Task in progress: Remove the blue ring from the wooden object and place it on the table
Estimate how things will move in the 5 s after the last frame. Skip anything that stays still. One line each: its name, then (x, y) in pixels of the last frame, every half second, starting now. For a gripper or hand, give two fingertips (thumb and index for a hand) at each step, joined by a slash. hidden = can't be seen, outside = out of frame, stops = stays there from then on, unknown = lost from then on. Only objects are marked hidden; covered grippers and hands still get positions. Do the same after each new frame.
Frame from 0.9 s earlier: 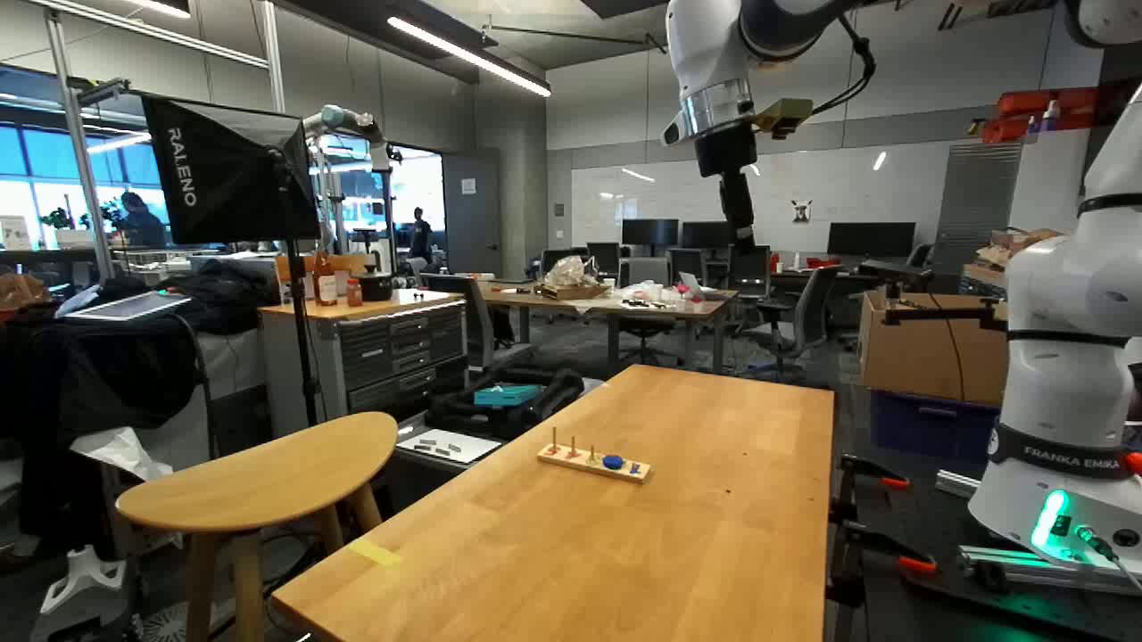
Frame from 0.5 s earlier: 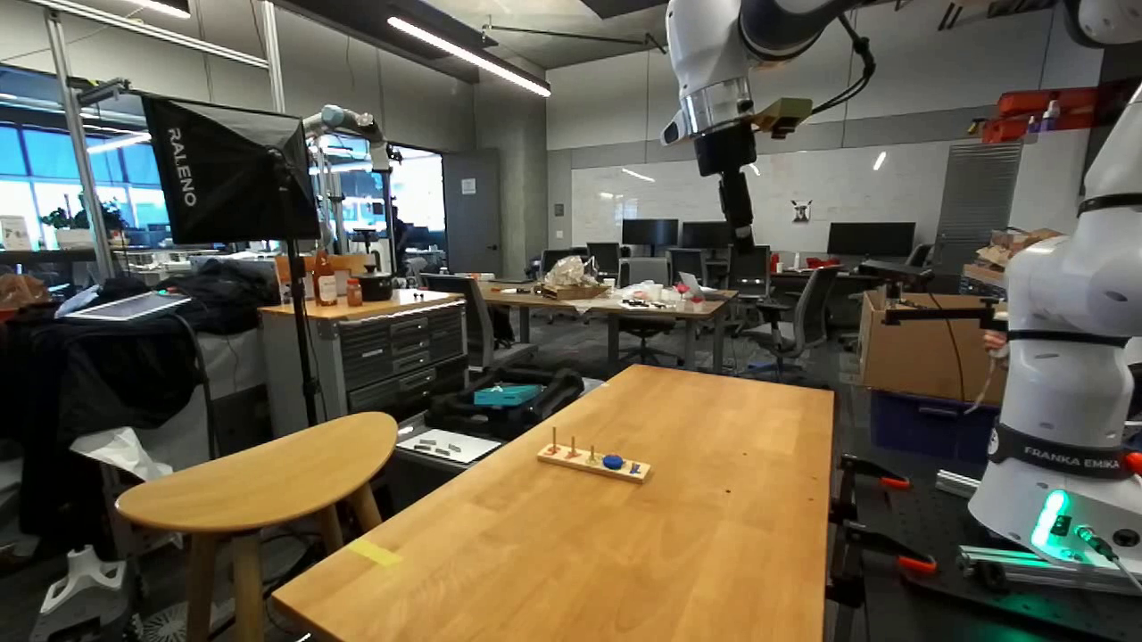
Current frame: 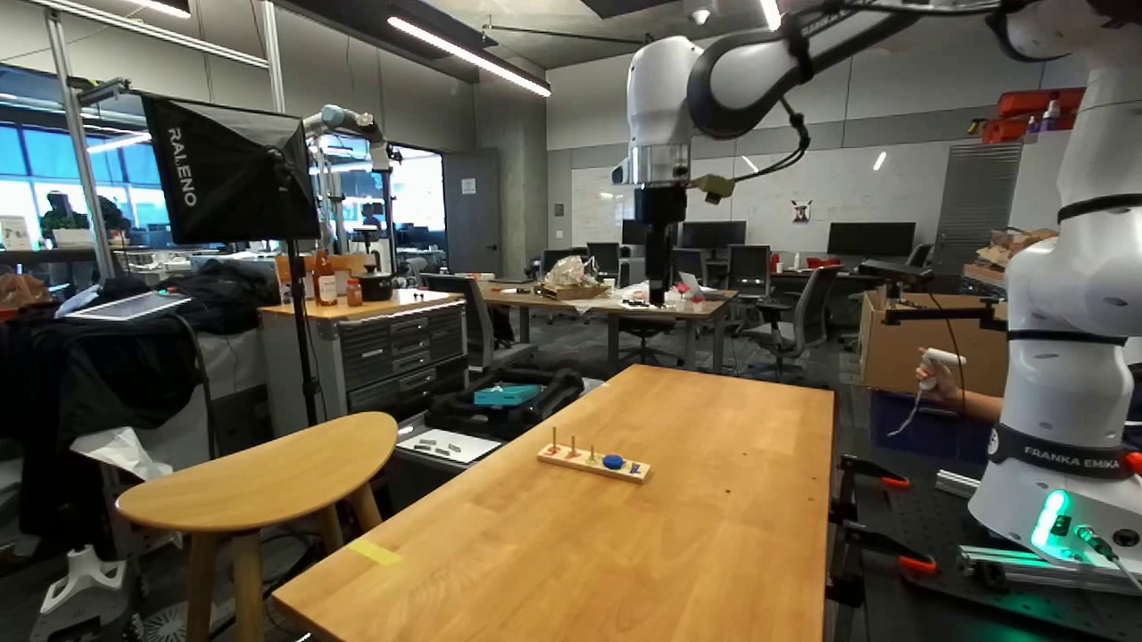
human hand: (928, 358)/(917, 373) (908, 392)/(895, 403) (900, 407)/(887, 418) (895, 416)/(882, 426) (888, 422)/(876, 433) (881, 421)/(868, 431) (879, 419)/(867, 428) (896, 388)/(884, 397) (905, 377)/(893, 383) (905, 396)/(892, 404) (898, 413)/(885, 422)
gripper: (664, 290)/(659, 303) (629, 358)/(618, 377) (631, 399)/(621, 422) (632, 418)/(623, 442) (633, 427)/(624, 453) (628, 440)/(618, 467) (616, 450)/(608, 468) (604, 449)/(601, 455) (575, 413)/(575, 413) (584, 397)/(576, 405) (609, 412)/(593, 433)

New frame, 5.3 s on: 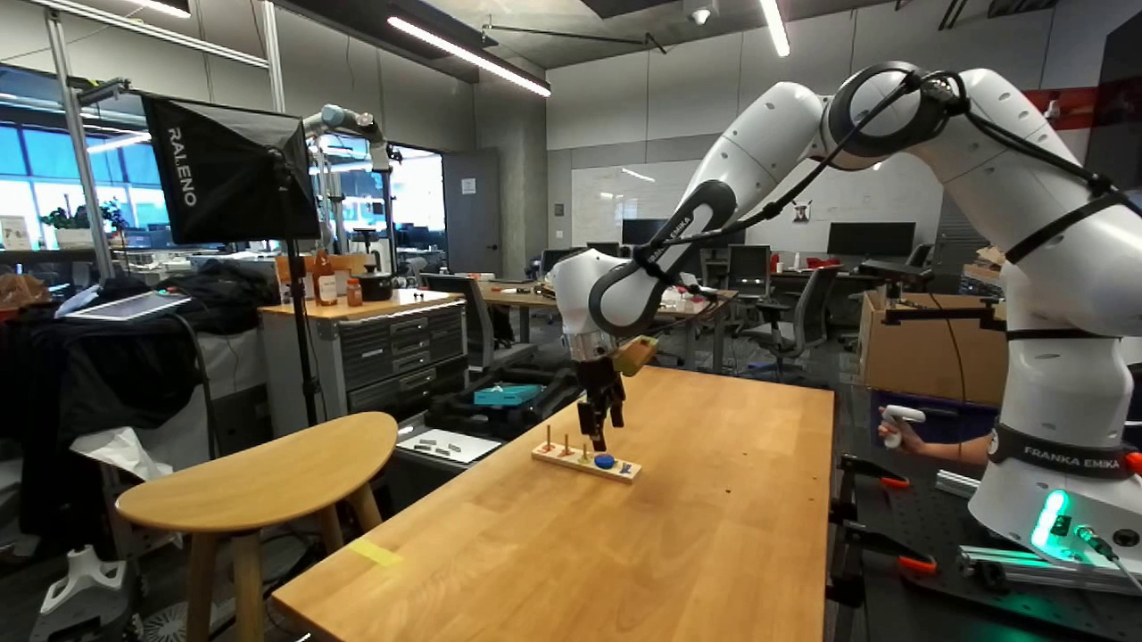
blue ring: (605, 460) (605, 460) (604, 460) (602, 461) (589, 452) (592, 434) (608, 416) (640, 446) stops
human hand: (892, 419)/(880, 428) (885, 421)/(871, 430) (883, 420)/(870, 429) (886, 416)/(873, 425) (892, 394)/(879, 403) (902, 404)/(889, 412) (914, 442)/(901, 448) (900, 427)/(888, 438) (916, 374)/(904, 384) (932, 321)/(920, 332) (917, 323)/(903, 330)
gripper: (618, 426)/(602, 449) (617, 442)/(601, 466) (609, 450)/(595, 470) (604, 456)/(597, 467) (599, 453)/(590, 463) (579, 419)/(570, 428) (613, 410)/(605, 420) (644, 436)/(637, 448) (612, 411)/(596, 433) (587, 329)/(566, 344) (575, 298)/(554, 312)

